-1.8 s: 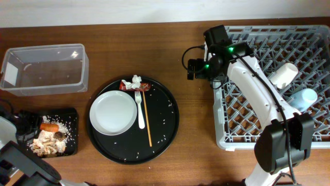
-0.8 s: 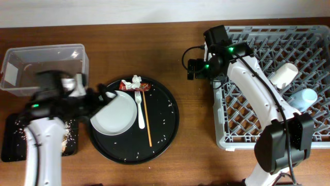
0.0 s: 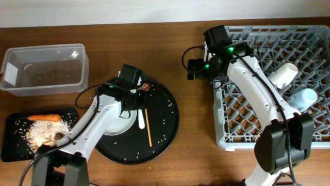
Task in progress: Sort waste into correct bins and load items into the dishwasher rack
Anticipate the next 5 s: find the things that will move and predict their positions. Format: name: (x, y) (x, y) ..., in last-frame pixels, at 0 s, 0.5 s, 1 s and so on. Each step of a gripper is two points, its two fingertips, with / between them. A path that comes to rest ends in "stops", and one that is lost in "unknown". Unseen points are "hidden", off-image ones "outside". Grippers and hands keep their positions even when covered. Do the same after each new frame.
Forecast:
crumpled white napkin: (133, 82) (133, 82) hidden (133, 69) hidden hidden (67, 81) stops
red snack wrapper: (135, 86) (135, 86) (135, 86) (135, 86) (135, 86) (135, 86) (135, 86) (135, 86) hidden (135, 85) (125, 76)
robot's left gripper: (127, 106)/(143, 104) (121, 78)/(139, 76) (132, 82)/(134, 82) (92, 46)/(92, 46) (37, 69)/(54, 58) (95, 59)/(117, 54) (141, 97)/(158, 82) (142, 93)/(150, 78) (142, 95)/(148, 84) (144, 92)/(146, 88) (143, 82)/(143, 82)

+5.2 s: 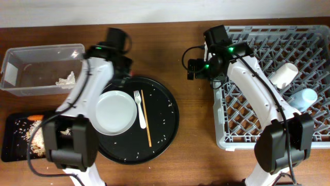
red snack wrapper: (121, 72) (66, 66) (55, 74) stops
white plate: (113, 113) (113, 113) (113, 113) (113, 113) (113, 113) (113, 113) (113, 113) (112, 120) (114, 122) (157, 101) (224, 70)
robot's left gripper: (126, 75)/(126, 75) (60, 70)/(60, 70) (57, 86)/(63, 62) (38, 153)/(45, 119) (34, 173)/(35, 139) stops
robot's right gripper: (189, 75)/(212, 77) (189, 75)/(212, 77) (189, 75)/(212, 77) (188, 74)/(212, 77) (132, 110)/(154, 102) (121, 126)/(142, 126) (122, 127)/(136, 128) (133, 126)/(137, 126) (137, 125)/(137, 125) (168, 86)/(168, 86) (291, 55)/(291, 55)

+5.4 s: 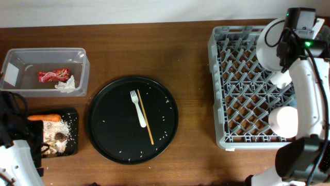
white plate: (277, 45) (265, 48) (258, 50) (257, 51) (257, 52) stops
wooden chopstick: (145, 117) (145, 117) (145, 117) (145, 117) (145, 117) (145, 117) (145, 117) (145, 117) (145, 117) (146, 117) (153, 115)
robot's right gripper: (303, 51)/(303, 51) (285, 47)/(285, 47) (283, 47)/(283, 47) (284, 48)/(284, 48) (281, 52)/(282, 52) (253, 36)/(284, 38) (167, 63)/(191, 58) (141, 103)/(159, 97) (138, 111)/(152, 106) (142, 112)/(156, 107) (149, 109)/(150, 109)

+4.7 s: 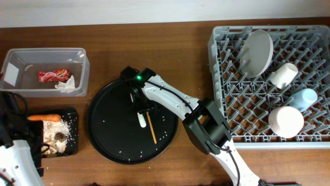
wooden chopstick: (148, 116) (157, 115) (215, 73) (230, 64) (224, 75) stops
white plastic fork: (139, 109) (139, 110) (139, 110) (139, 110) (139, 110) (139, 110) (139, 110) (149, 101) (206, 67) (230, 55) (222, 64)
robot's right gripper: (145, 111)/(154, 108) (155, 109)/(155, 109) (207, 62)/(208, 62) (228, 54)/(228, 54) (212, 60)/(231, 59) (135, 92)/(154, 86) (137, 108)/(147, 104) (145, 108)/(146, 108) (197, 51)/(197, 51) (232, 49)/(232, 49) (218, 59)/(232, 60)

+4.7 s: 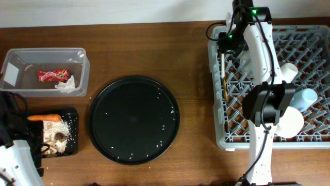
white plastic fork: (223, 60) (222, 67) hidden hidden (222, 67) stops
robot's left gripper: (35, 173)/(35, 139) (35, 173)/(35, 139) (35, 173)/(35, 139) (35, 173)/(35, 139) (35, 173)/(35, 140) (35, 173)/(35, 139) (35, 173)/(35, 139) (35, 173)/(35, 139) (35, 173)/(35, 139) (76, 133)/(79, 110) (80, 122)/(106, 116)
robot's right gripper: (220, 52)/(226, 52) (231, 48)/(248, 50) (192, 99)/(219, 96) (189, 109)/(216, 106) (193, 111)/(215, 102) (223, 114)/(247, 109) (239, 112)/(267, 112) stops

